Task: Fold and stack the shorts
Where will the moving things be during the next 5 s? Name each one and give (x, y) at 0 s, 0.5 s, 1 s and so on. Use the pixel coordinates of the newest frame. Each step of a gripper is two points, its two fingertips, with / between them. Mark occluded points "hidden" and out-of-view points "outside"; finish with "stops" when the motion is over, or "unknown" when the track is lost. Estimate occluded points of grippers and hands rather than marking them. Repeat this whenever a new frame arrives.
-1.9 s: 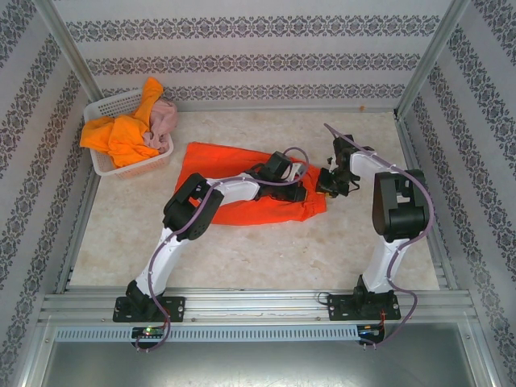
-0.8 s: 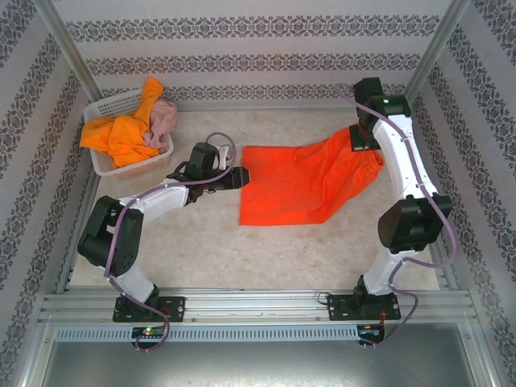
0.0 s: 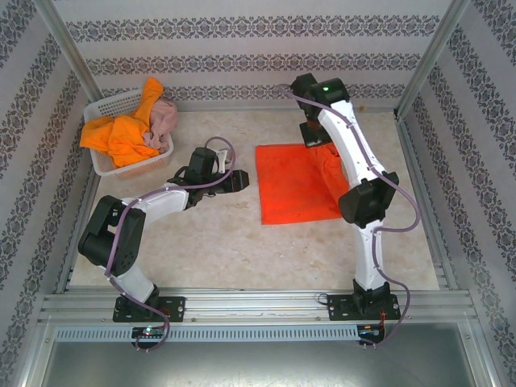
robot's left gripper: (238, 180)/(248, 179) (228, 180)/(243, 176) (246, 157)/(259, 152) (261, 166)/(272, 162) (266, 170)/(270, 169) (272, 170)/(272, 170) (266, 161)/(266, 161) (250, 168)/(264, 165) (259, 200)/(271, 197) (266, 196)/(274, 194) (270, 200)/(270, 200)
robot's right gripper: (325, 143)/(325, 143) (258, 162)/(277, 162) (284, 158)/(302, 171) (287, 172)/(302, 189) (287, 182)/(302, 199) (288, 185)/(302, 202) (289, 187)/(303, 204) (286, 175)/(299, 192) (300, 123)/(312, 141) (299, 128)/(310, 146) (299, 135)/(310, 152)

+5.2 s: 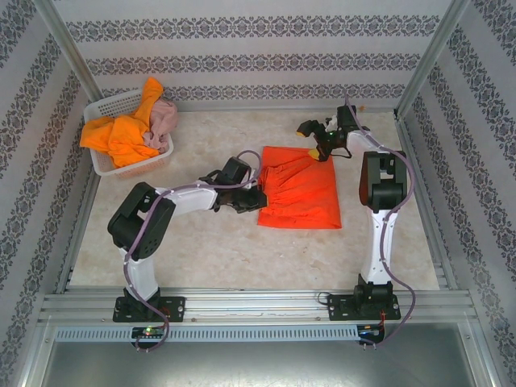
red shorts: (299, 188) (299, 188) (299, 188) (300, 190) (302, 191) (302, 191) (305, 191) (337, 192) (375, 195) (385, 195) (384, 195)
robot's left gripper: (266, 205)/(266, 205) (256, 196)/(269, 192) (272, 167)/(286, 162) (262, 169)/(280, 163) (210, 151)/(232, 145) (188, 161)/(211, 153) (187, 167)/(210, 158) (186, 168)/(208, 159) (182, 169)/(204, 159) (177, 168)/(199, 158) (129, 142)/(154, 127)
robot's right gripper: (299, 134)/(309, 152) (300, 126)/(311, 144) (306, 146)/(319, 164) (306, 190)/(320, 209) (282, 164)/(308, 172) (258, 186)/(282, 181) (270, 195)/(283, 192) (307, 195)/(318, 191) (343, 201)/(356, 195) (348, 201)/(363, 194) (313, 159)/(341, 153)

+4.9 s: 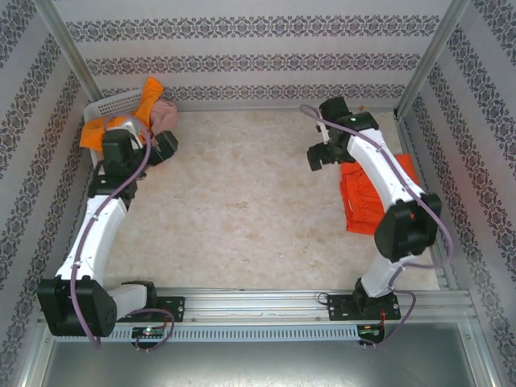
orange shorts: (124, 132) (124, 132) (126, 133) (126, 125) (112, 94) (163, 85) (266, 133) (263, 169) (262, 174) (259, 167) (254, 165)
robot's left gripper: (147, 150)/(171, 138) (108, 138)/(131, 120) (117, 124)/(123, 119) (112, 103)/(112, 103) (68, 28)/(68, 28) outside (240, 95)/(246, 96) (222, 144)/(240, 147) (220, 168)/(237, 168) (220, 177)/(237, 177) (217, 175)/(234, 176)
robot's right gripper: (319, 164)/(347, 157) (301, 169)/(327, 166) (311, 160)/(338, 159) (311, 158)/(337, 159) (313, 158)/(338, 161) (319, 153)/(342, 159) (332, 157)/(356, 164) (309, 184)/(328, 189) (292, 223)/(311, 224) (292, 214)/(293, 214) (284, 139)/(285, 139)

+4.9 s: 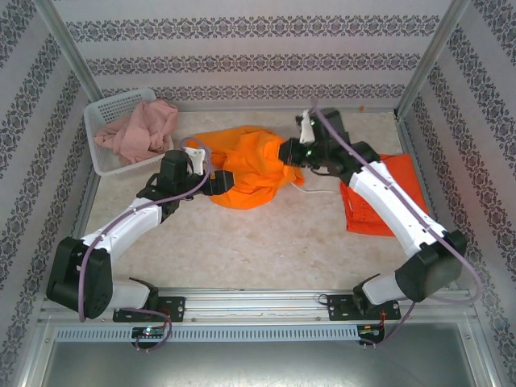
orange shorts: (252, 164) (262, 168) (265, 169) (265, 169) (266, 168) (267, 164) (265, 145) (226, 118) (240, 145) (252, 172) (255, 181)
robot's left gripper: (216, 176)/(233, 177) (231, 180)/(248, 185) (270, 205)/(284, 214) (272, 207)/(281, 212) (270, 208)/(277, 212) (253, 185)/(253, 185) (194, 97)/(194, 97) (133, 2)/(133, 2) outside (203, 79)/(220, 77) (193, 78)/(218, 73)
robot's right gripper: (280, 154)/(281, 154) (293, 135)/(294, 136) (308, 144)/(308, 145) (312, 149)/(313, 150) (314, 151)/(315, 152) (318, 146)/(319, 147) (318, 122)/(319, 123) (306, 99)/(306, 100) (326, 117)/(327, 117) (325, 112)/(329, 130) (311, 114)/(318, 134)

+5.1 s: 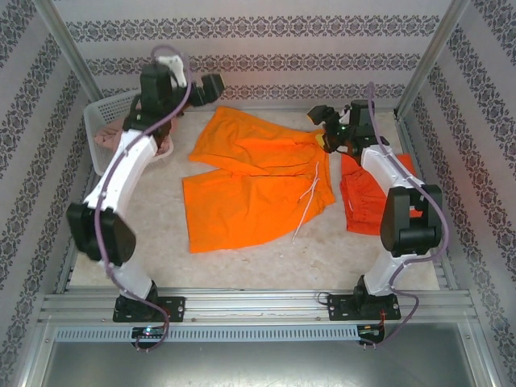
orange shorts: (255, 181) (255, 181) (255, 177) (255, 177) (255, 177) (255, 177) (255, 176) (257, 171) (256, 168) (256, 170) (254, 161)
robot's left gripper: (194, 85)/(219, 80) (213, 199)/(236, 193) (206, 219)/(228, 211) (200, 204)/(223, 196) (189, 238)/(207, 229) (190, 249)/(205, 242) (193, 253)/(201, 249) (195, 215)/(195, 215) (187, 217)/(187, 217) (189, 221)/(189, 221) (184, 208)/(184, 208)
robot's right gripper: (308, 116)/(316, 135) (287, 118)/(297, 138) (292, 103)/(301, 123) (295, 104)/(303, 124) (304, 71)/(314, 93) (316, 97)/(326, 119) (318, 130)/(330, 149) (326, 171)/(339, 185) (328, 193)/(337, 203) (325, 198)/(331, 206) (327, 188)/(327, 188)

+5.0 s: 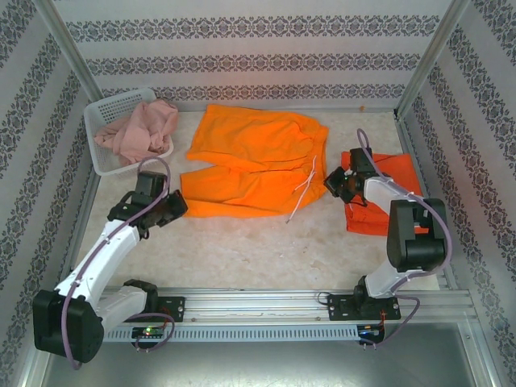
orange shorts: (254, 161) (252, 150) (247, 159) (243, 169) (240, 173) (239, 165) (243, 161) (248, 156) (251, 157) (252, 158) (253, 177)
robot's left gripper: (183, 206)/(184, 206) (166, 176)/(166, 175) (151, 164)/(152, 164) (161, 164)/(161, 164) (169, 144)/(169, 144) (170, 124)/(170, 124) (178, 116)/(178, 116) (179, 94)/(192, 85) (197, 124)/(216, 111) (202, 177)/(219, 164) (192, 200)/(209, 187)
robot's right gripper: (327, 186)/(327, 186) (331, 158)/(332, 158) (331, 167)/(331, 168) (323, 188)/(323, 188) (323, 165)/(323, 166) (326, 147)/(326, 148) (324, 140)/(324, 141) (325, 103)/(329, 122) (305, 103)/(311, 127) (295, 136)/(303, 158) (297, 162)/(306, 185)

